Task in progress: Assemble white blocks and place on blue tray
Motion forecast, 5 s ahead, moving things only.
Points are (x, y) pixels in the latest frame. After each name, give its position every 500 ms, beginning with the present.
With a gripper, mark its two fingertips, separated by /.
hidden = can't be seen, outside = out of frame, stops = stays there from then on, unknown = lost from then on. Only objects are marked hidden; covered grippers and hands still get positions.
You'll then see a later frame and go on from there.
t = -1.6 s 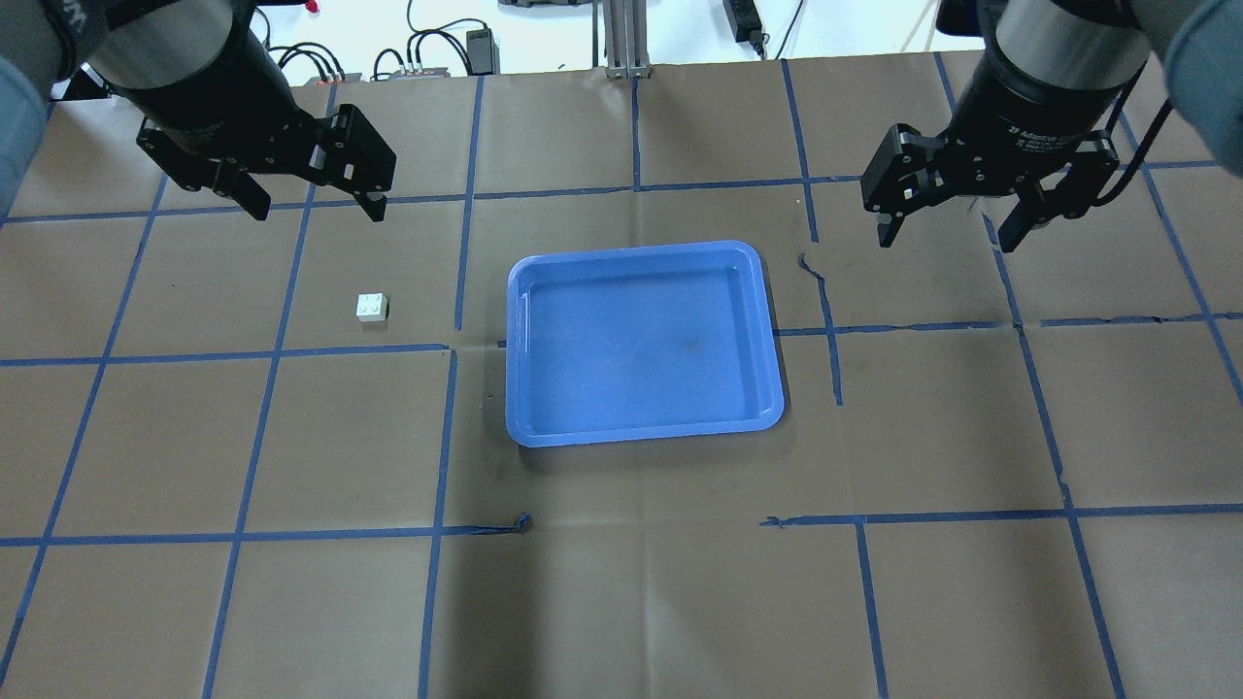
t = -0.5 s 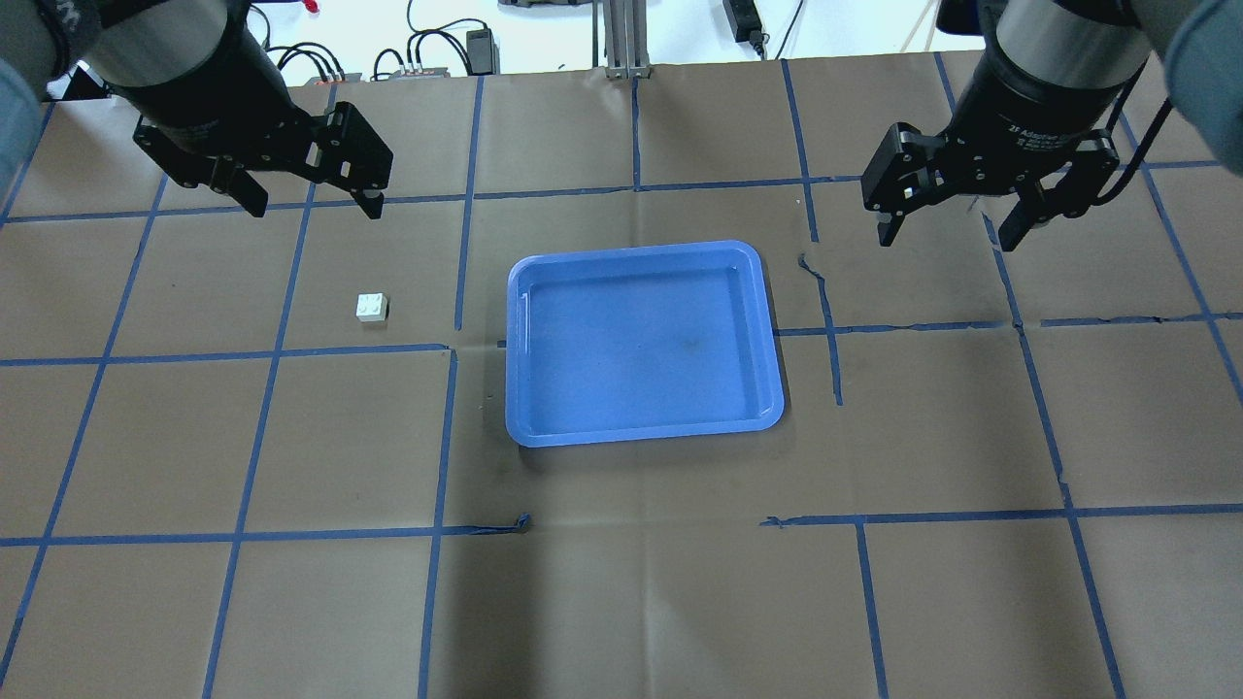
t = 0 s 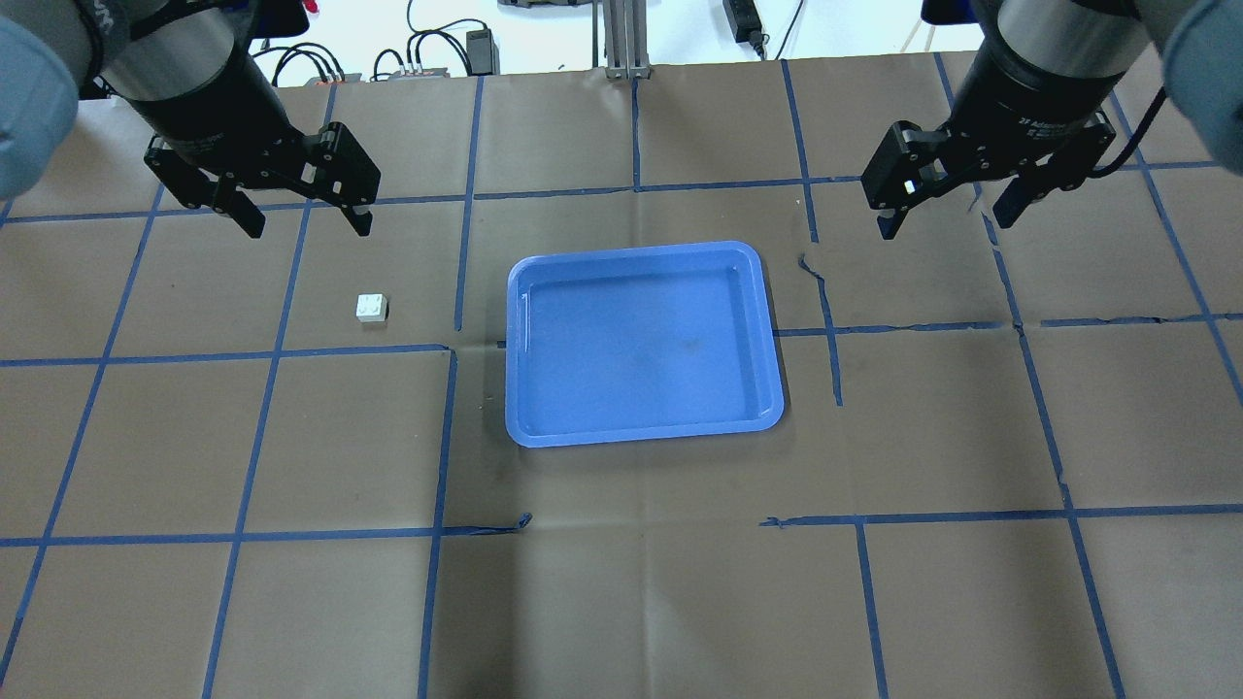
white block: (371, 307) (371, 307) (371, 307) (372, 305) (375, 297) (378, 289) (392, 281) (485, 276) (551, 305) (594, 324) hidden
robot's left gripper: (264, 229)/(362, 226) (285, 238)/(359, 237) (310, 258)/(373, 261) (328, 276)/(389, 278) (345, 305)/(394, 306) (358, 309)/(384, 309) (380, 279)/(403, 283) (481, 271)/(499, 286) (554, 297)/(561, 320) (606, 320)/(608, 344) (626, 329)/(628, 355)
robot's right gripper: (887, 231)/(992, 221) (909, 226)/(991, 176) (951, 239)/(996, 161) (989, 222)/(999, 148) (1033, 128)/(1014, 62) (1022, 114)/(997, 55) (967, 148)/(948, 94) (940, 176)/(926, 125) (927, 204)/(913, 153) (924, 211)/(910, 162) (913, 200)/(908, 178)

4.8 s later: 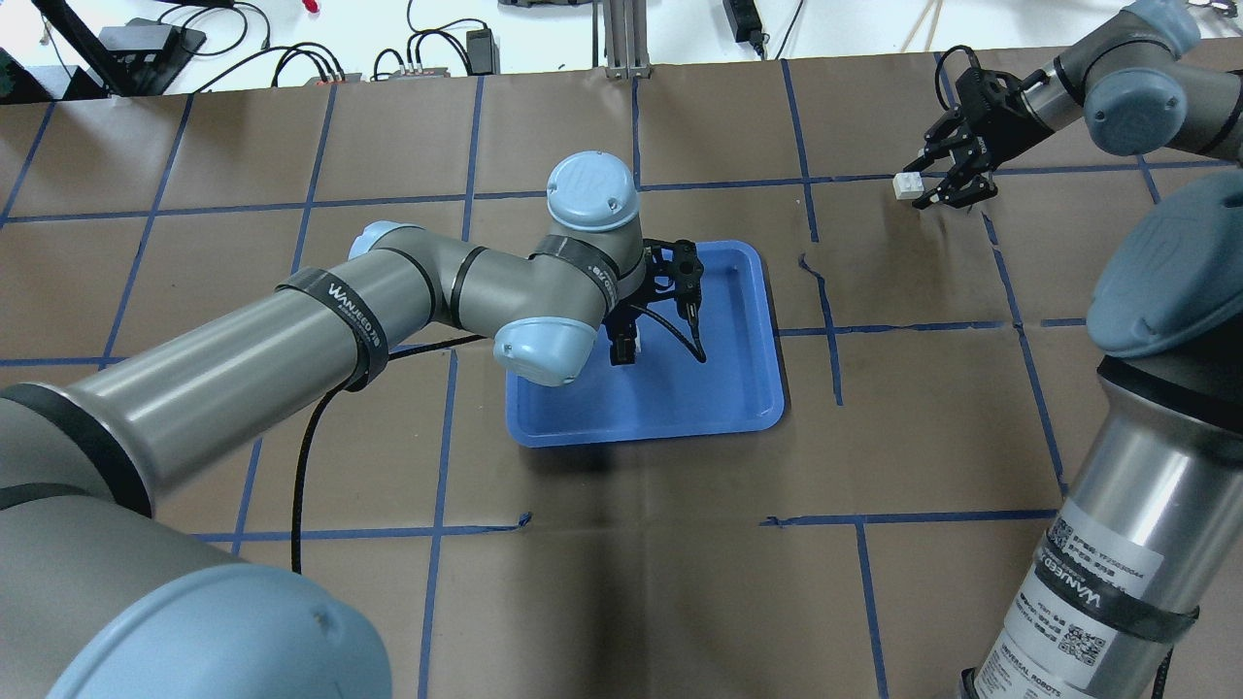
white block: (907, 186) (914, 172) (921, 158) (916, 159) (860, 206) (758, 249) (684, 291) (670, 320) (663, 332) (657, 332) (653, 330)
robot's left gripper: (623, 328)/(625, 353) (624, 322)/(628, 366) (620, 304)/(627, 366) (618, 293)/(628, 355) (547, 244)/(567, 310) (462, 229)/(491, 303) (408, 236)/(443, 311) (325, 222)/(393, 281) (265, 224)/(369, 236) (245, 237)/(356, 222) (243, 239)/(354, 223)
robot's right gripper: (916, 205)/(907, 174) (914, 195)/(909, 176) (929, 168)/(924, 148) (924, 174)/(918, 152) (865, 221)/(860, 199) (757, 258)/(756, 235) (683, 308)/(685, 284) (671, 335)/(673, 311) (665, 347)/(667, 323) (657, 346)/(659, 322) (654, 343)/(657, 319)

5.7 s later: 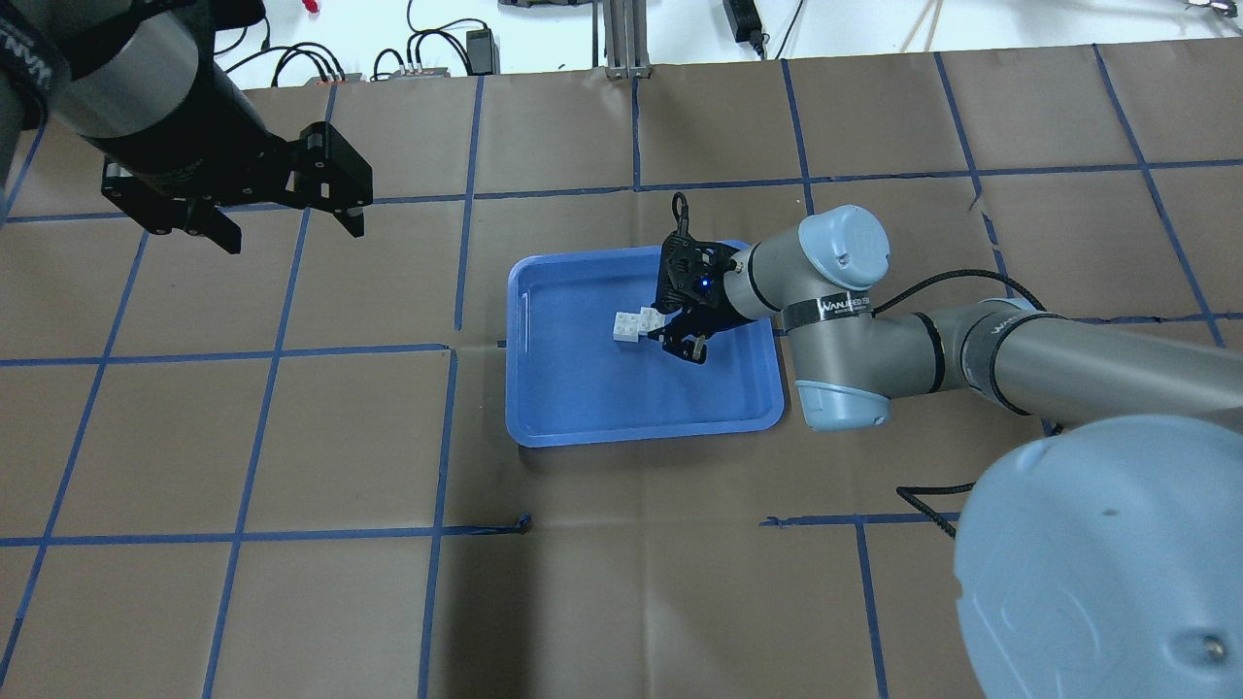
robot's right gripper: (653, 335)/(656, 311) (652, 335)/(655, 311) (651, 336)/(654, 313) (651, 338)/(654, 315) (651, 339)/(654, 315) (651, 339)/(654, 315) (651, 339)/(654, 315) (650, 340)/(654, 311) (650, 339)/(656, 304) (669, 323)/(684, 262) (715, 298)/(750, 245)

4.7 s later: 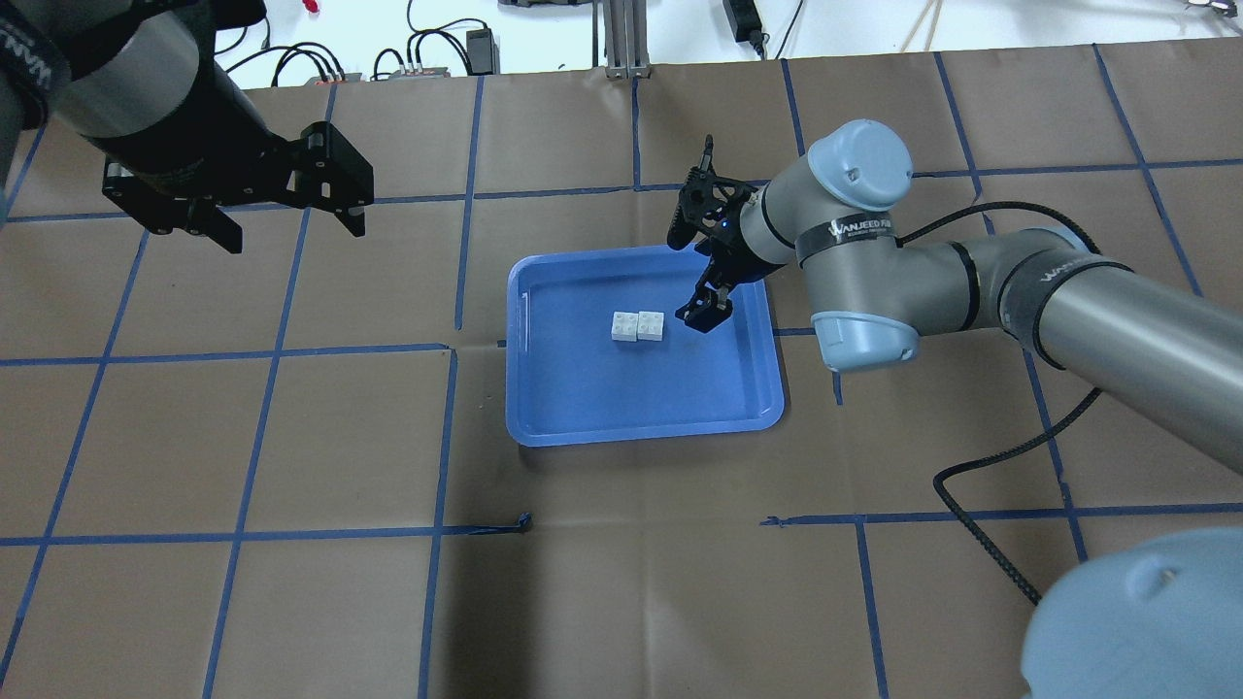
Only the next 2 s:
robot's right gripper: (682, 315)/(701, 255) (736, 292)/(783, 245) (817, 279)/(894, 257) (878, 247)/(977, 239) (877, 248)/(984, 245)

